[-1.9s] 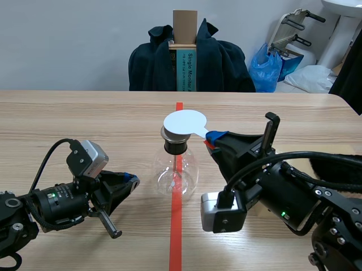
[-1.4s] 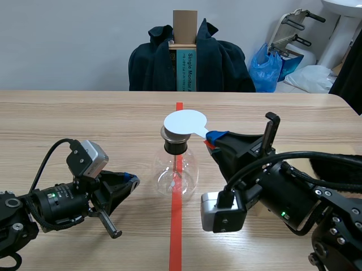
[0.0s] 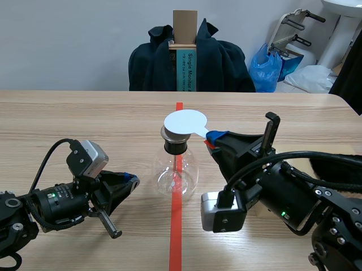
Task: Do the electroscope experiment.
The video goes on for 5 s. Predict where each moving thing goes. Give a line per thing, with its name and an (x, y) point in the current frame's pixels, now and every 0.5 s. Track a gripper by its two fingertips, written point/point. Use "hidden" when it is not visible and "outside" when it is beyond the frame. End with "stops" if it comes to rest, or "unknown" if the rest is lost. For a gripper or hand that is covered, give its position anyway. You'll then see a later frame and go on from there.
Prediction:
white round paddle with red tape on handle: (188, 125) (188, 125) (188, 125) (197, 121) (198, 121) (195, 123) (185, 128) (181, 128) (202, 115) (219, 109) (200, 118)
robot's right gripper: (209, 142)/(209, 141) (209, 142)/(209, 141) (209, 142)/(209, 141) (210, 140)/(210, 140) (237, 128)/(238, 127) (233, 129)/(233, 128) (204, 146)/(204, 145) (199, 146)/(199, 145) (222, 131)/(222, 130) (238, 124)/(238, 123) (208, 139)/(209, 138)

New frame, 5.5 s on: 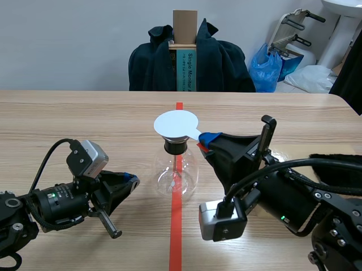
white round paddle with red tape on handle: (180, 127) (182, 125) (223, 107) (265, 90) (307, 72) (338, 69) (328, 122) (304, 146) (296, 156) (294, 158) (292, 158)
robot's left gripper: (134, 178)/(134, 178) (134, 178)/(134, 178) (134, 178)/(134, 178) (134, 178)/(134, 178) (129, 177)/(129, 177) (110, 178)/(110, 178) (80, 138)/(105, 179) (65, 125)/(99, 184) (62, 123)/(100, 180) stops
robot's right gripper: (202, 143)/(202, 143) (205, 141)/(205, 141) (237, 124)/(237, 124) (266, 89)/(267, 88) (344, 32)/(345, 31) outside (348, 162)/(348, 161) (314, 163)/(314, 162) (310, 177)/(311, 176) (314, 174)/(314, 173) (307, 175)/(309, 172)

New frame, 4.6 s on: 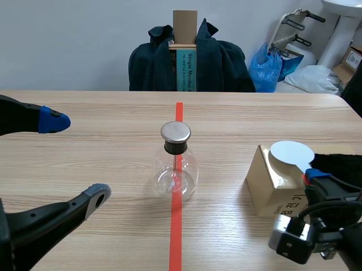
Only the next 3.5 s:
white round paddle with red tape on handle: (294, 158) (292, 159) (293, 161) (306, 171) (315, 169) (289, 179) (282, 183) (281, 185)
robot's right gripper: (308, 176)/(308, 175) (305, 180)/(315, 160) (303, 184)/(329, 141) (322, 203)/outside (348, 179)/outside (320, 138)/outside (317, 122)/outside (294, 162)/(351, 92)

